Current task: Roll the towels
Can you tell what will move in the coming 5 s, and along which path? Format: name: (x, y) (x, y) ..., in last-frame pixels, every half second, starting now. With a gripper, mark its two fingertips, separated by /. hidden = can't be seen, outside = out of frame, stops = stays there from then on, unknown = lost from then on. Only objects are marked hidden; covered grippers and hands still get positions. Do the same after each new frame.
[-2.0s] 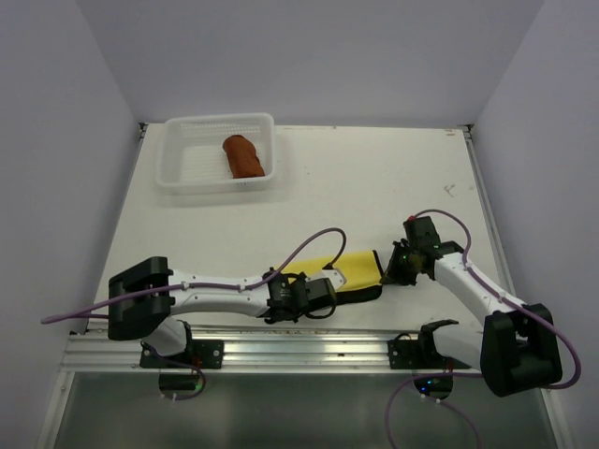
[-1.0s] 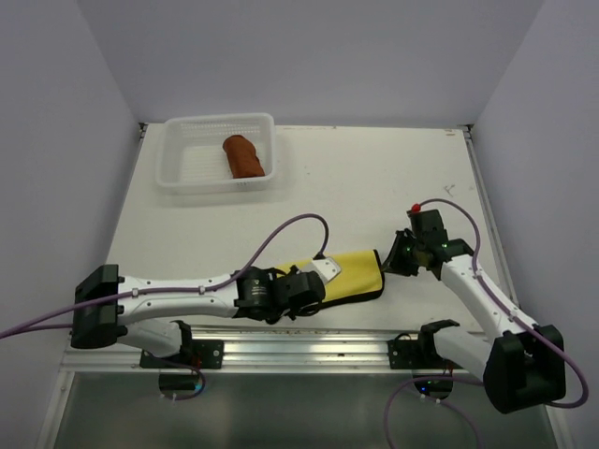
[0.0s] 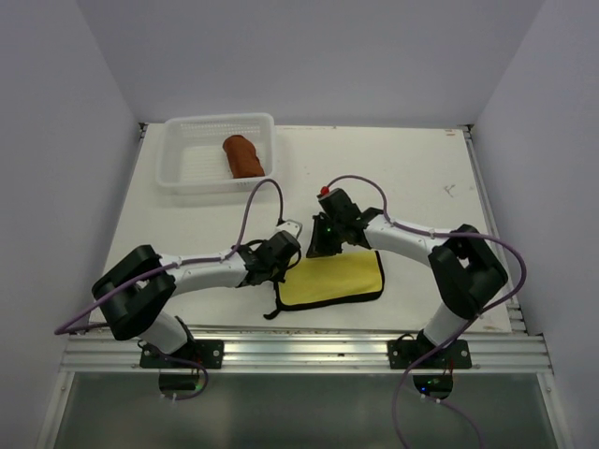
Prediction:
robot's right gripper: (308, 255)/(308, 255) (302, 260)/(302, 260) (310, 263)/(310, 263) (331, 258)/(333, 258) (344, 257)/(348, 259) (355, 255)/(360, 257) (356, 255)/(365, 258) (366, 237)/(377, 239) (373, 272)/(384, 274) (366, 273)/(375, 275) (374, 273)/(374, 273)

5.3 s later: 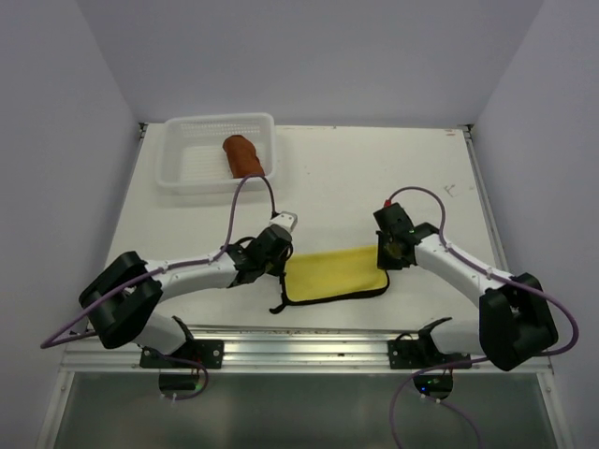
yellow towel with black trim: (334, 275) (329, 265) (328, 265) (314, 271) (309, 274) (305, 275) (303, 275) stops
robot's left gripper: (281, 261)/(284, 262) (275, 260)/(276, 260) (273, 264)/(274, 265) (271, 275)/(271, 275) (274, 277)/(274, 277) (276, 277)/(276, 277) (275, 278)/(275, 278) (276, 278)/(276, 278) (273, 275)/(273, 275) (260, 265)/(260, 265) (282, 245)/(283, 245)
robot's right gripper: (384, 267)/(384, 267) (374, 249)/(374, 249) (372, 247)/(372, 247) (336, 254)/(336, 254) (305, 262)/(305, 262) (289, 264)/(289, 264) (286, 269)/(286, 269) (279, 276)/(282, 275) (279, 270)/(289, 268) (308, 251)/(311, 251) (323, 278)/(325, 277)

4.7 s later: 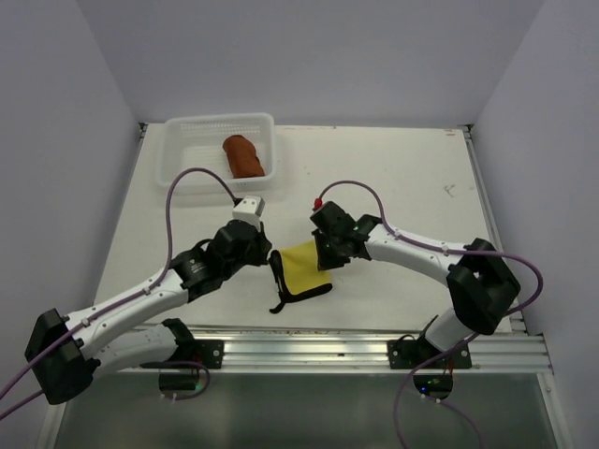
robot's left gripper: (270, 244)/(270, 244) (291, 243)/(292, 243) (285, 255)/(285, 255) (278, 261)/(278, 261) (292, 234)/(298, 236) (307, 230)/(319, 232) (309, 239)/(322, 241) (302, 243)/(315, 244) (304, 243)/(314, 245) (307, 244)/(309, 245) (316, 243)/(317, 243)
robot's right gripper: (319, 268)/(321, 267) (321, 277)/(323, 277) (322, 278)/(323, 278) (321, 277)/(324, 277) (322, 261)/(330, 262) (323, 279)/(333, 281) (321, 281)/(323, 282) (319, 280)/(320, 280) (319, 280)/(319, 280) (318, 280)/(318, 280) (328, 281)/(329, 281)

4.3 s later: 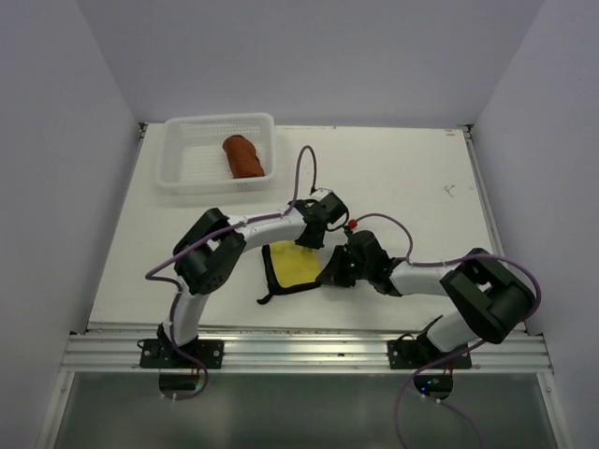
yellow towel with black trim: (292, 267) (300, 265) (308, 264) (316, 263) (316, 265) (311, 265) (307, 266) (305, 267) stops
robot's left gripper: (306, 244)/(311, 245) (312, 244)/(314, 244) (326, 242)/(327, 242) (334, 233)/(335, 233) (329, 237)/(330, 237) (320, 237)/(320, 237) (314, 241)/(315, 241) (314, 242)/(315, 242) (311, 240)/(312, 240) stops
robot's right gripper: (317, 280)/(318, 280) (325, 281)/(326, 281) (338, 278)/(339, 278) (343, 274)/(344, 274) (342, 275)/(343, 275) (329, 279)/(330, 278) (327, 280)/(328, 279) (328, 282)/(330, 279) (324, 294)/(332, 288) (331, 265)/(340, 265) (321, 268)/(330, 271)

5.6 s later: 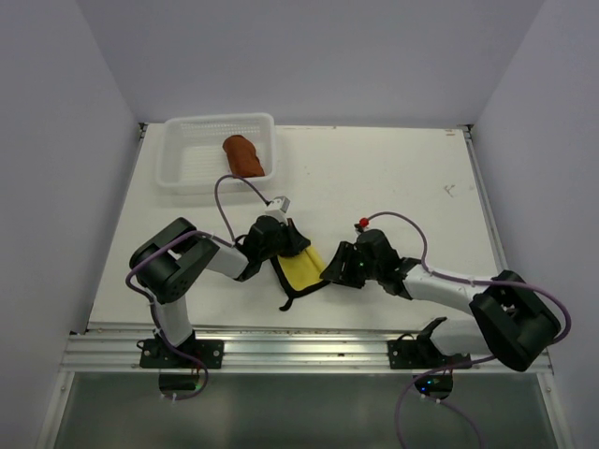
robot's left gripper: (308, 241)/(309, 241) (307, 242)/(308, 242) (307, 242)/(308, 242) (307, 241)/(308, 241) (307, 241)/(308, 241) (306, 242)/(307, 242) (297, 242)/(302, 242) (292, 229)/(302, 229) (297, 231)/(308, 231) (301, 241)/(315, 241) (299, 250)/(313, 251)
robot's right gripper: (321, 276)/(332, 280) (327, 260)/(337, 266) (324, 267)/(331, 272) (323, 270)/(330, 275) (321, 275)/(327, 279) (318, 280)/(319, 280) (324, 274)/(325, 274) (328, 280)/(329, 279) (326, 280)/(327, 280) stops

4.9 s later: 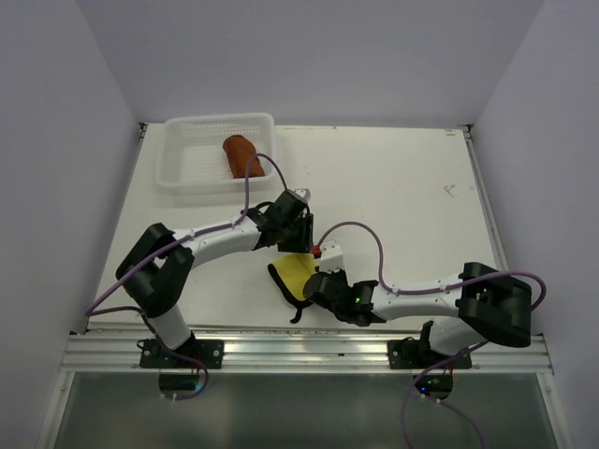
robot's left gripper: (300, 250)/(313, 251) (297, 254)/(311, 255) (303, 251)/(310, 252) (307, 253)/(308, 253) (305, 254)/(307, 254) (307, 254)/(308, 254) (302, 259)/(303, 259) (304, 259)/(305, 259) stops
robot's right gripper: (323, 283)/(325, 283) (321, 284)/(322, 284) (316, 286)/(317, 286) (313, 285)/(314, 284) (307, 290)/(307, 289) (300, 293)/(301, 292) (300, 299)/(300, 298) (300, 300)/(300, 298) (295, 310)/(300, 301) (305, 294)/(314, 288) (302, 284)/(315, 282)

